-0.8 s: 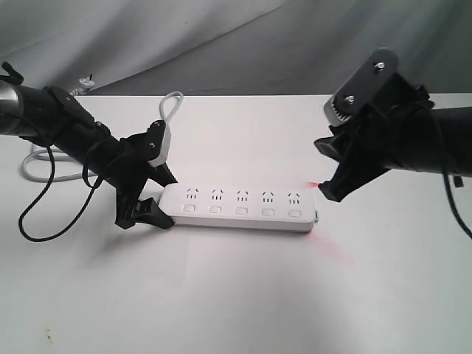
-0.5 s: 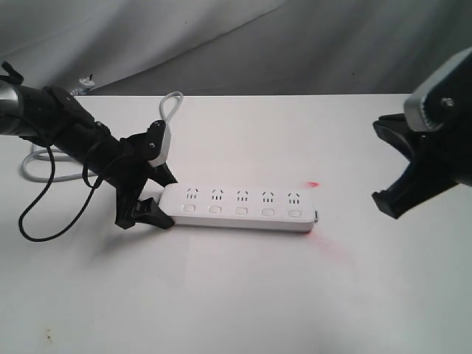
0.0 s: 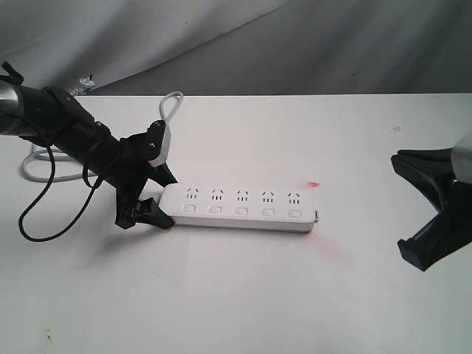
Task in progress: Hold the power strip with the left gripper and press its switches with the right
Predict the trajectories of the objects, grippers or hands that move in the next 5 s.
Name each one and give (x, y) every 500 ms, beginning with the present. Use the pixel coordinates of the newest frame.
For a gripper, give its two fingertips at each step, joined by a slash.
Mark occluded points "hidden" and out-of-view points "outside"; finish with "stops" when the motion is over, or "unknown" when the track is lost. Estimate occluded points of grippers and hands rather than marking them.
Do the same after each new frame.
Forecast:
left gripper: (173, 223)/(176, 184) (173, 223)/(176, 184) (173, 223)/(176, 184) (173, 223)/(176, 184) (173, 223)/(176, 184) (173, 223)/(176, 184) (173, 223)/(176, 184) (173, 223)/(176, 184) (173, 223)/(176, 184) (173, 223)/(176, 184) (175, 194)/(170, 151)

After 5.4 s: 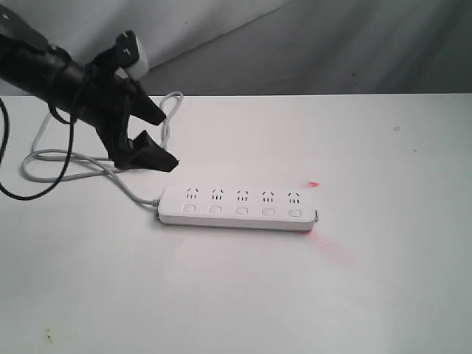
left gripper: (177, 164)/(164, 118) (166, 71)/(152, 37) outside outside outside outside outside outside outside outside outside

